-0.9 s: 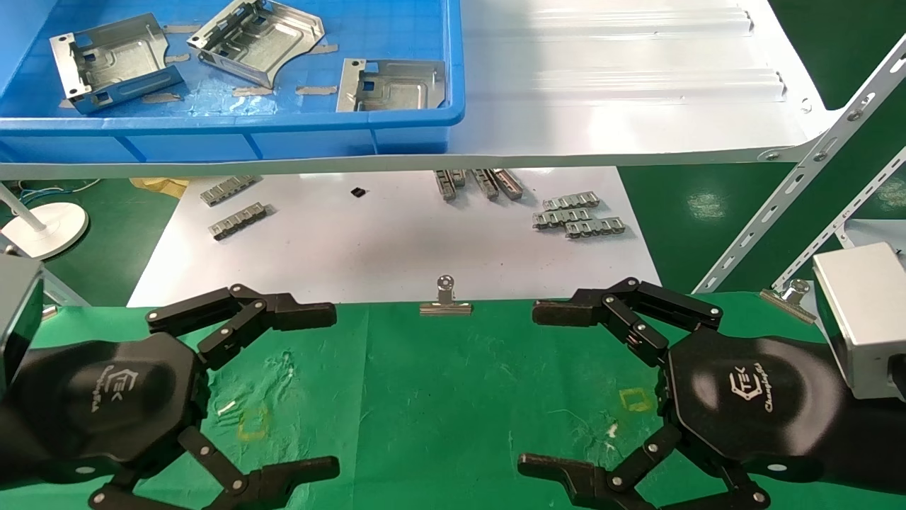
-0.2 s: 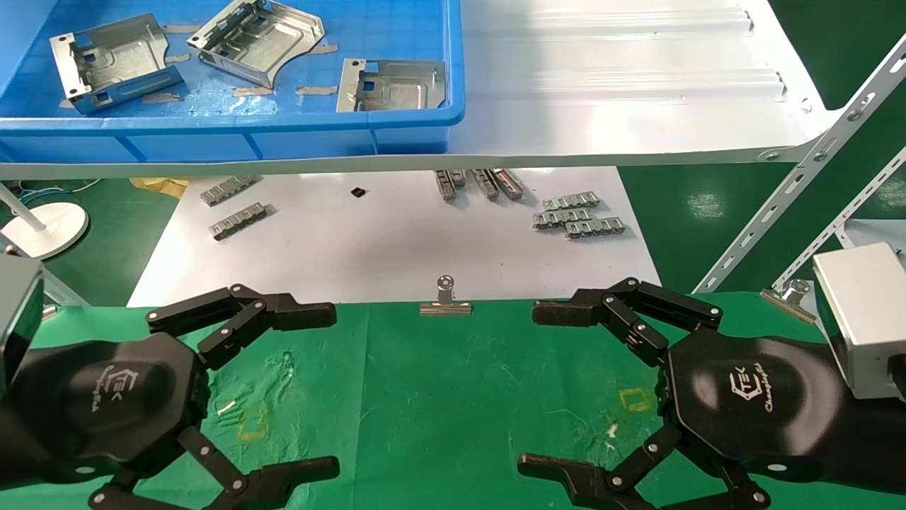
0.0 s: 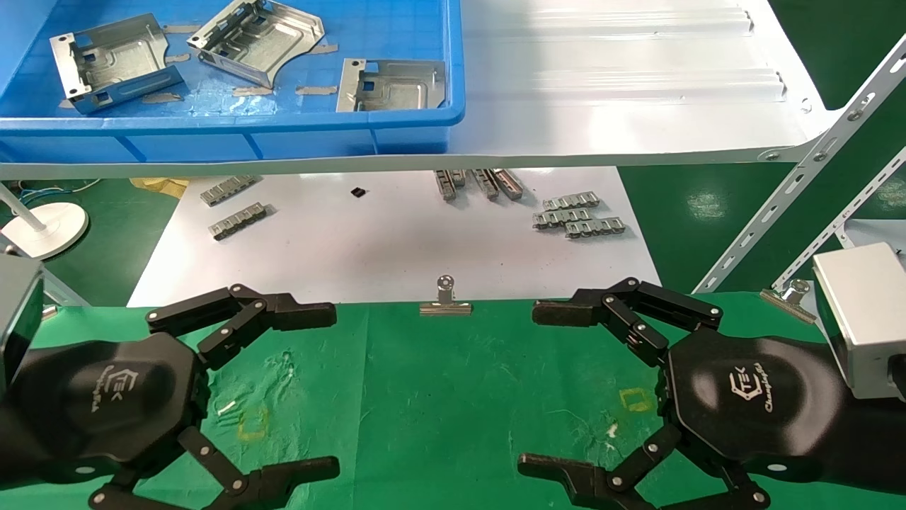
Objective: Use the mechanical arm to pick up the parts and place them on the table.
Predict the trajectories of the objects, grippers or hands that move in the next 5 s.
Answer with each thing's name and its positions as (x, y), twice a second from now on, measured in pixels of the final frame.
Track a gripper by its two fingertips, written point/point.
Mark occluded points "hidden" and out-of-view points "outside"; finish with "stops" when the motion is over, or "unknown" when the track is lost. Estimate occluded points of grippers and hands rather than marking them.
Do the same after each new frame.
robot's left gripper: (353, 454)/(349, 328) (353, 454)/(349, 328) (353, 454)/(349, 328) (353, 454)/(349, 328) (353, 454)/(349, 328) (353, 454)/(349, 328) (353, 447)/(347, 322) (351, 184)/(316, 98) (298, 25)/outside (274, 41)/(223, 10) (267, 37)/(230, 16)
robot's right gripper: (605, 436)/(600, 316) (605, 436)/(600, 316) (600, 430)/(596, 320) (587, 408)/(585, 334) (578, 380)/(578, 356) (577, 371)/(577, 365) (577, 371)/(577, 365) (577, 371)/(577, 365) (577, 371)/(577, 365) (577, 373)/(577, 363) (580, 390)/(580, 347)

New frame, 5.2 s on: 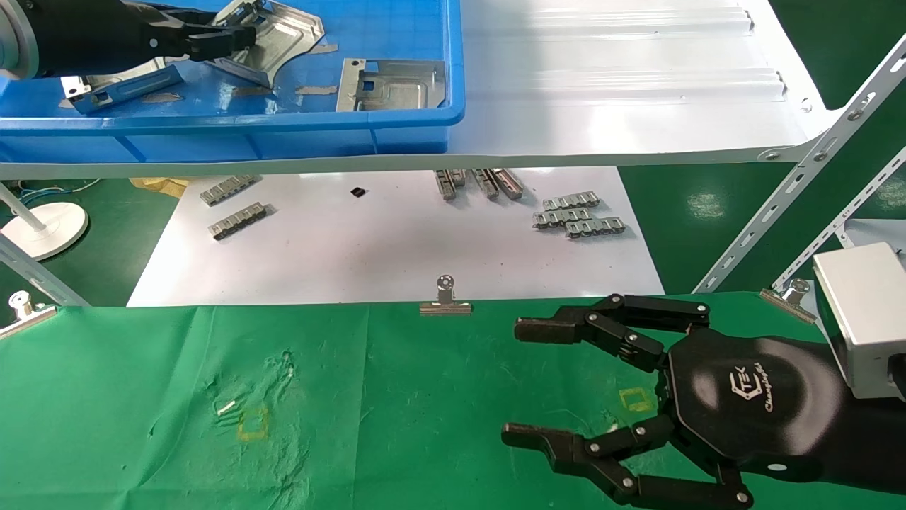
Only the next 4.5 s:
stamped metal bracket: (259, 40) (272, 31) (283, 16) (285, 255) (250, 407) (247, 420) stops
robot's left gripper: (263, 36)/(235, 21) (258, 14)/(248, 9) outside (291, 210)/(288, 197) (268, 373)/(268, 362) (258, 372)/(258, 361) (271, 334)/(268, 309) (281, 330)/(271, 281) (296, 341)/(283, 272) (317, 350)/(303, 272)
robot's right gripper: (584, 401)/(583, 338) (598, 426)/(594, 322) (605, 436)/(599, 316) stops

